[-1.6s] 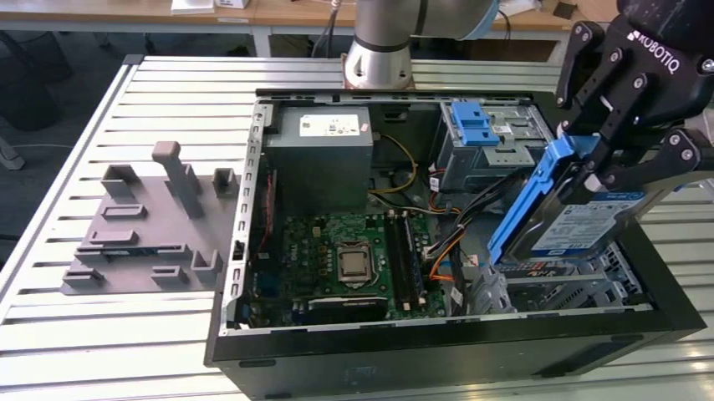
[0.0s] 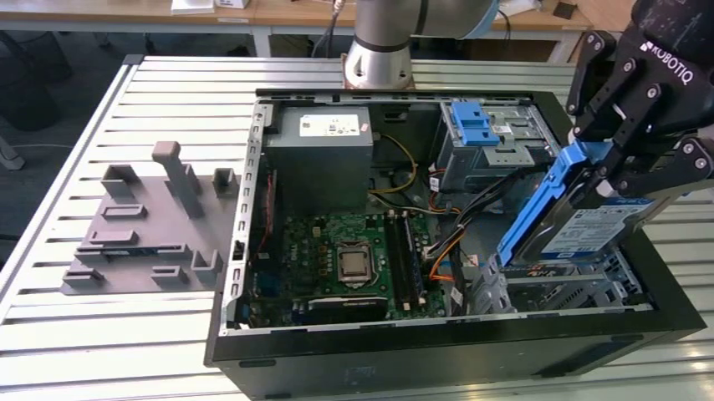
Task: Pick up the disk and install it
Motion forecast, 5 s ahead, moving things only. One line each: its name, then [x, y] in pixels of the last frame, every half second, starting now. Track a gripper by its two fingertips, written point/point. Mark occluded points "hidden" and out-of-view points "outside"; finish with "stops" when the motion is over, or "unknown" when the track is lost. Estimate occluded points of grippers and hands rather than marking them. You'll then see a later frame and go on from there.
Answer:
hard disk in blue caddy: [595, 207] [595, 209] [596, 211] [595, 214] [593, 217] [591, 219] [589, 222] [587, 225] [585, 228] [582, 230] [580, 233]
gripper: [567, 175]/[582, 201] [568, 176]/[582, 202] [568, 179]/[582, 205] [567, 181]/[582, 207] [567, 183]/[581, 210] [565, 186]/[579, 212] [564, 187]/[578, 214] [562, 190]/[576, 216] [560, 193]/[573, 219] [558, 195]/[571, 221] [556, 198]/[569, 223]

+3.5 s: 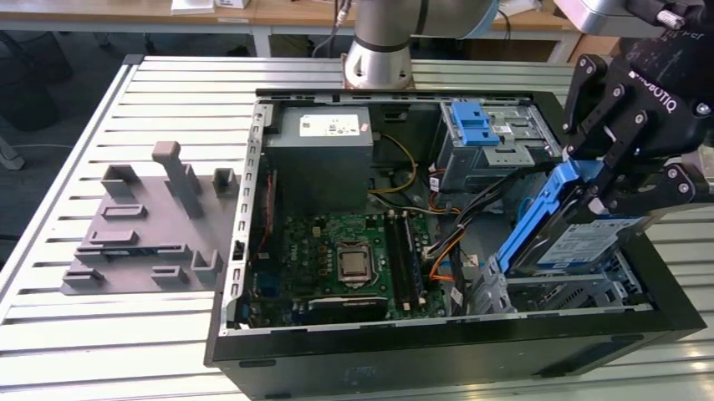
hard disk in blue caddy: [587, 225] [585, 228] [582, 230] [580, 233] [578, 235] [575, 238] [573, 241] [570, 244] [568, 247] [565, 250] [562, 254]
gripper: [562, 190]/[576, 216] [560, 193]/[573, 219] [558, 195]/[571, 221] [556, 198]/[569, 223] [555, 200]/[567, 226] [553, 203]/[565, 228] [551, 205]/[563, 231] [549, 208]/[561, 233] [547, 211]/[559, 236] [545, 214]/[557, 239] [543, 216]/[554, 241]

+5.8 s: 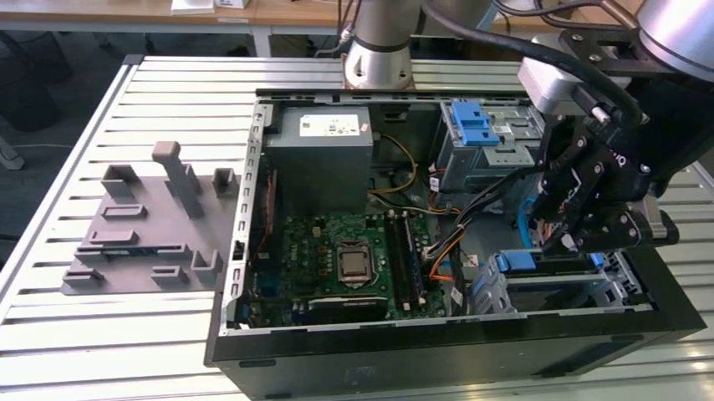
gripper: [539, 216]/[553, 248] [539, 218]/[552, 248] [540, 229]/[546, 243] [540, 239]/[540, 239] [539, 241]/[539, 241] [537, 242]/[538, 243] [537, 243]/[537, 244] [536, 244]/[536, 245] [537, 244]/[538, 245] [540, 244]/[540, 245] [550, 244]/[550, 244]

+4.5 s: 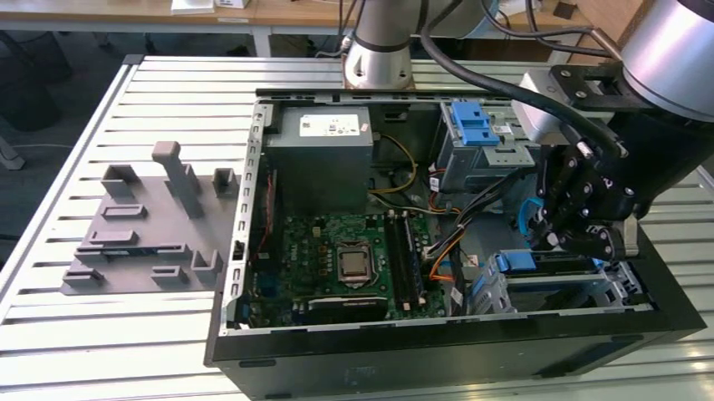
gripper: [540, 244]/[540, 245] [550, 244]/[550, 244] [558, 243]/[558, 244] [565, 243]/[565, 243] [567, 243]/[567, 243] [568, 241]/[569, 241] [570, 238]/[570, 239] [571, 234]/[571, 235] [576, 231]/[576, 231] [583, 226]/[583, 227] [587, 222]/[587, 223]

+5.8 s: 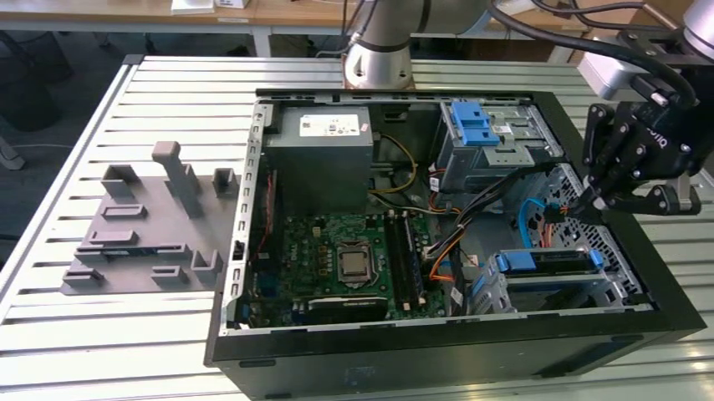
gripper: [584, 212]/[584, 212] [580, 203]/[580, 204] [579, 200]/[579, 201] [582, 205]/[582, 206] [581, 204]/[584, 210] [578, 200]/[583, 211] [575, 199]/[580, 210] [575, 198]/[580, 209] [575, 203]/[580, 213] stops

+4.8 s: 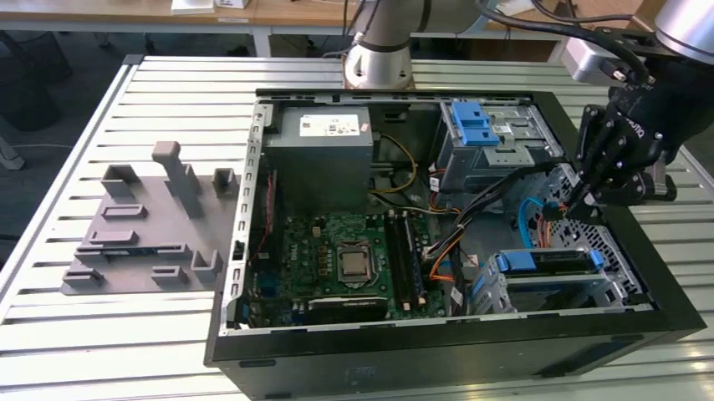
gripper: [576, 207]/[578, 211] [577, 209]/[580, 213] [576, 211]/[578, 216] [576, 216]/[579, 220] [578, 220]/[581, 225] [576, 221]/[579, 226] [577, 223]/[580, 228] [579, 227]/[582, 232] [574, 230]/[577, 235] [572, 234]/[575, 240] [572, 236]/[575, 242]

